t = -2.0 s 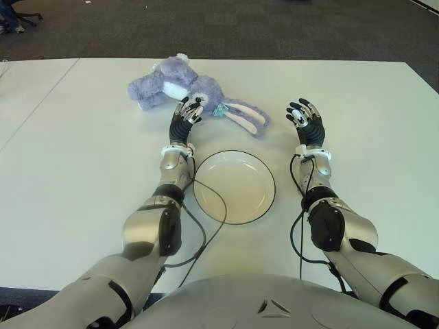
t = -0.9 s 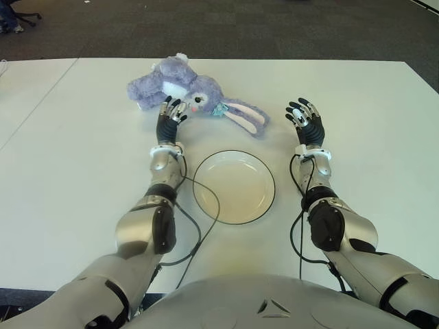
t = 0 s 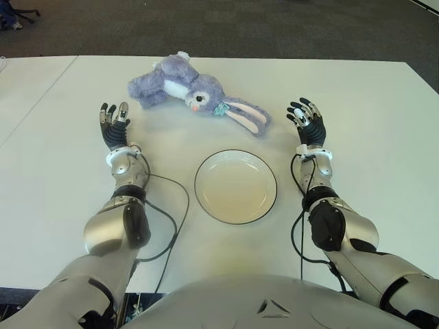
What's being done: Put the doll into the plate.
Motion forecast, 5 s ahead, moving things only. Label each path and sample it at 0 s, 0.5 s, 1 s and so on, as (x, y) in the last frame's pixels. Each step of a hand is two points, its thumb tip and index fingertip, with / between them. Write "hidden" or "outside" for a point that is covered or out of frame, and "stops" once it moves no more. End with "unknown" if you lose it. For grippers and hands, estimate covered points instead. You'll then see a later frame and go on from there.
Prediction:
left robot hand: (124, 104)/(113, 106) (139, 105)/(117, 101) (160, 107)/(132, 93) (157, 94)/(133, 70) (153, 97)/(133, 67) (150, 103)/(134, 69) (152, 107)/(142, 73) (158, 107)/(152, 74) (164, 106)/(161, 73) (169, 104)/(170, 71) (171, 104)/(172, 73)

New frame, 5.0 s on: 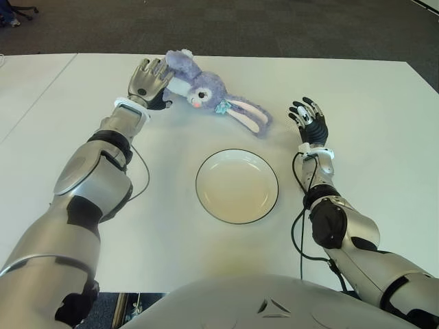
left robot hand: (171, 104)/(172, 73) (167, 90)/(164, 60) (167, 80)/(154, 48) (165, 84)/(151, 53) (163, 78)/(147, 47) (168, 69)/(155, 34) (173, 60)/(162, 21) (184, 61)/(174, 21) (200, 70)/(193, 28) (206, 84)/(202, 46) (211, 97)/(211, 64)

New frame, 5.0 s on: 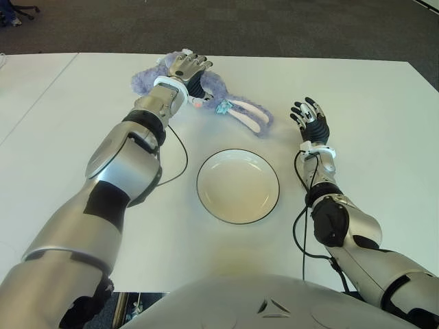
purple plush rabbit doll: (196, 90) (196, 91) (196, 92) (196, 93) (196, 95) (194, 96) (193, 97) stops
left robot hand: (211, 97)/(211, 64) (208, 103)/(208, 72) (208, 105)/(207, 76) (208, 107)/(206, 80) (205, 106)/(204, 83) (202, 105)/(202, 84) (199, 103)/(200, 84) (196, 101)/(198, 85) (194, 101)/(196, 85) (194, 101)/(197, 84) (198, 101)/(199, 83)

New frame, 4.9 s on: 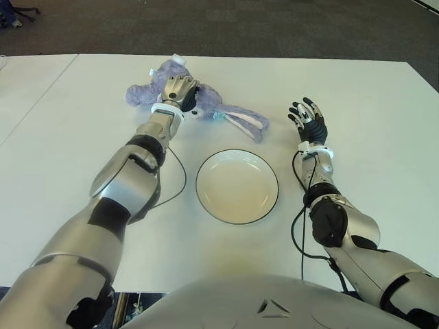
purple plush rabbit doll: (191, 97) (192, 96) (194, 95) (200, 93) (204, 93) (208, 93) (210, 93) (203, 94) (188, 96) (176, 103) (181, 100)
left robot hand: (196, 101)/(199, 83) (206, 101)/(202, 83) (208, 102)/(202, 82) (213, 107)/(209, 85) (219, 109)/(214, 86) (223, 109)/(218, 86) (226, 110)/(221, 86) (213, 114)/(210, 90) (182, 134)/(183, 109) (168, 158)/(170, 135) (168, 165)/(170, 143)

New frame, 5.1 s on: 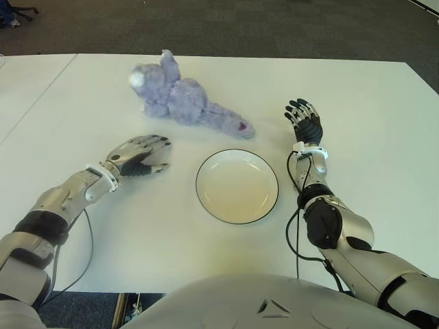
purple plush rabbit doll: (183, 99) (185, 98) (185, 97) (186, 97) (186, 97) (186, 97) (186, 97) (186, 97) (186, 97) (174, 99) (163, 102)
left robot hand: (168, 166)/(170, 143) (168, 167)/(171, 144) (169, 164)/(171, 134) (128, 83)/(105, 29) (165, 68)/(146, 16) (202, 53)/(187, 3) (230, 57)/(234, 10) (232, 92)/(237, 66) (220, 108)/(224, 86) (212, 115)/(214, 95) (204, 120)/(204, 101)

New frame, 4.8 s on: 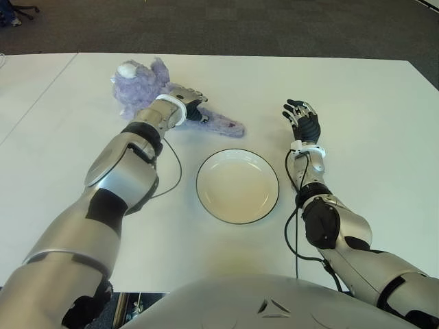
purple plush rabbit doll: (167, 101) (156, 103) (147, 105) (152, 108) (155, 112) (156, 116) (155, 121) (153, 124) (153, 124) (150, 122) (146, 121)
left robot hand: (207, 119)/(207, 100) (200, 122)/(198, 102) (194, 123)/(191, 102) (200, 131)/(202, 110) (207, 138)/(214, 119) (210, 142)/(219, 131) (211, 145)/(219, 139) (212, 149)/(220, 141) (214, 150)/(222, 137) (213, 144)/(224, 122) (209, 143)/(219, 122)

